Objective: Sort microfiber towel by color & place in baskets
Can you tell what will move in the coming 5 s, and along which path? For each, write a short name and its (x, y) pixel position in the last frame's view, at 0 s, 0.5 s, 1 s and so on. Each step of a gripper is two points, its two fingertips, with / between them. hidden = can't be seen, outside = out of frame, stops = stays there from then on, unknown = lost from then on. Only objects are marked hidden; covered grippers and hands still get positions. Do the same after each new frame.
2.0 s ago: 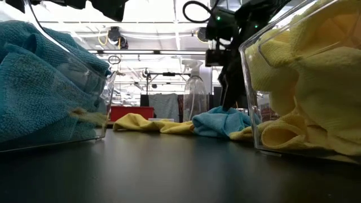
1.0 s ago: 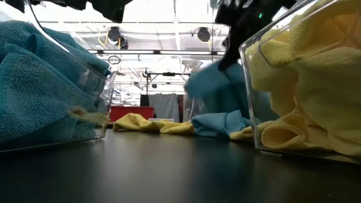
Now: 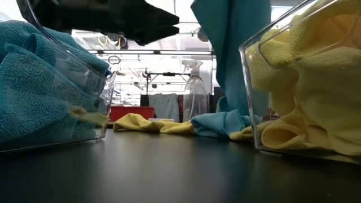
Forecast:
blue microfiber towel: (238, 48) (246, 45) (258, 45) (265, 45) (254, 42) (205, 40) (152, 27) (90, 19) (44, 11) (52, 19) (50, 25)
blue microfiber towel: (220, 125) (221, 120) (223, 117) (223, 116) (223, 116) (219, 116) (208, 117) (202, 118) stops
robot's left gripper: (179, 28)/(178, 19) (211, 8)/outside outside outside outside outside outside outside outside (71, 3)/(69, 2) (60, 18)/(59, 17)

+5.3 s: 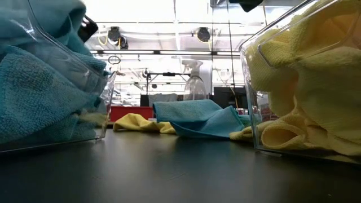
blue microfiber towel: (45, 27) (38, 48) (39, 37) (42, 32) (42, 31) (45, 67) (45, 65) (44, 57) (43, 50) stops
robot's left gripper: (48, 42)/(46, 40) (39, 95)/(28, 93) (48, 71)/(7, 57) (67, 23)/(37, 6) outside (19, 87)/outside (23, 89)/outside outside outside (87, 3)/outside (89, 4)/outside
robot's right gripper: outside/(229, 3) outside/(224, 12) outside/(225, 12) outside/(227, 10) outside/(229, 8) outside/(235, 1) outside (243, 0)/(227, 13) (226, 57)/(218, 61) (213, 106)/(211, 110) (207, 141)/(205, 139)

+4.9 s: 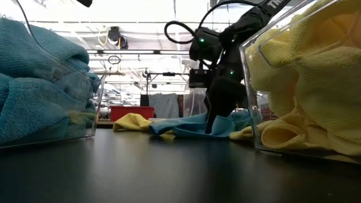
blue microfiber towel: (43, 50) (43, 50) (43, 50) (43, 50) (43, 50) (43, 50) (43, 50) (43, 50) (43, 51) (44, 59) (45, 65)
blue microfiber towel: (202, 125) (200, 125) (200, 89) (219, 14) (219, 6) (212, 4) (206, 3) (200, 2) hidden hidden (37, 33)
robot's left gripper: (89, 4)/outside (89, 3)/outside outside outside outside outside outside outside outside outside outside
robot's right gripper: (207, 138)/(205, 137) (202, 137)/(202, 137) (197, 85)/(197, 85) outside outside outside outside outside outside outside outside

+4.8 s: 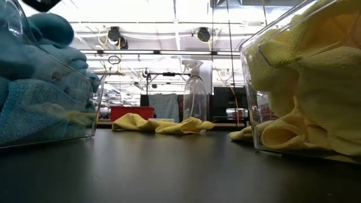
blue microfiber towel: (44, 63) (46, 68) (49, 69) stops
blue microfiber towel: (37, 31) (38, 36) (41, 38) (46, 33) (51, 27) stops
clear bin of blue towels: (44, 87) (46, 86) (49, 85) (52, 84) stops
robot's left gripper: outside outside outside outside outside outside outside (93, 21)/(69, 19) outside (91, 7)/outside (92, 9)/outside
robot's right gripper: outside outside outside outside outside outside (205, 11)/(196, 17) (186, 39)/(183, 42) (174, 69)/(175, 71) (163, 104)/(169, 106) (164, 132)/(172, 131)

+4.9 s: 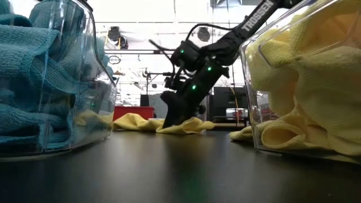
yellow microfiber towel: (162, 125) (162, 125) (169, 123) (179, 83) (223, 39) (261, 24) (310, 8) (319, 8) (327, 8) (332, 21) (337, 40)
robot's left gripper: (91, 10)/outside (92, 8)/outside (95, 9)/outside (109, 8)/outside (127, 18)/(115, 12) (140, 8)/outside (151, 20)/(144, 12) (157, 10)/(149, 1) (156, 4)/outside outside (249, 30)/(241, 19)
robot's right gripper: (164, 128)/(171, 127) (166, 137)/(169, 136) (175, 125)/(175, 125) (196, 39)/(196, 39) outside outside outside outside outside outside outside

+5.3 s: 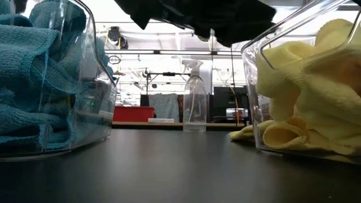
yellow microfiber towel: (338, 45) (335, 35) (332, 28) (331, 27) (330, 26) (330, 24) (328, 23) (329, 26) (329, 32) (327, 38) (326, 42)
robot's left gripper: (276, 30)/(270, 17) (281, 28)/(274, 14) (269, 22)/(260, 8) (261, 8)/outside outside outside outside outside (342, 40)/(342, 39) (307, 16)/(308, 7) (233, 100)/(228, 101)

